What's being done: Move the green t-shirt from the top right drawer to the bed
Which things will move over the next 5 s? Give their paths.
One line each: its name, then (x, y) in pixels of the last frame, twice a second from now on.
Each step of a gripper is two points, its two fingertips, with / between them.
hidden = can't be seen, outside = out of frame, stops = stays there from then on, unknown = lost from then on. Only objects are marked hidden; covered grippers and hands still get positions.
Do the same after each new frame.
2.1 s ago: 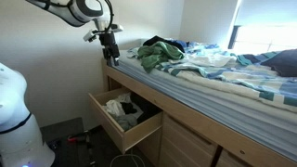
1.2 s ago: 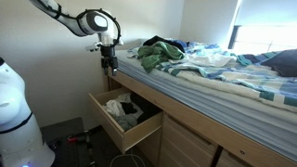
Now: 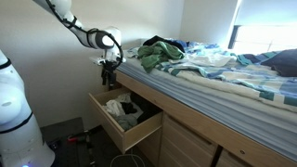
grey-green t-shirt: (126, 122) (126, 122) (126, 122) (126, 122) (126, 122) (126, 122) (126, 122) (126, 122) (125, 118) (123, 114) (120, 101)
gripper: (110, 89)/(104, 85) (109, 104)/(103, 99) (111, 111)/(107, 106) (112, 111)/(107, 106) (120, 113)/(116, 107) (127, 117)/(123, 111) (127, 123)/(124, 118) (128, 124)/(127, 121) (127, 119)/(127, 118) (123, 107)/(122, 106) (122, 90)/(122, 89)

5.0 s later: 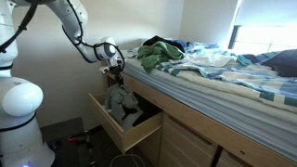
grey-green t-shirt: (120, 101) (120, 91) (121, 86) (120, 79) (119, 58) (130, 44) (128, 44) (138, 33) (152, 20) (165, 15) (173, 17)
gripper: (122, 90)/(122, 89) (123, 75)/(122, 75) (124, 70)/(123, 70) (122, 69)/(121, 69) (121, 43)/(120, 43) (131, 24)/(130, 25) (131, 26)/(130, 26) (141, 12)/(140, 13) outside outside outside

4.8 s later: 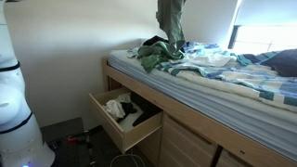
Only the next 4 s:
grey-green t-shirt: (171, 14) (175, 22) (178, 39) (174, 51) (173, 52) stops
gripper: outside outside (177, 25)/(176, 25) (171, 45)/(170, 44) (167, 45)/(166, 42) (159, 19)/(158, 17) (143, 16)/(140, 15) (128, 21)/(124, 18) (122, 23)/(117, 19)

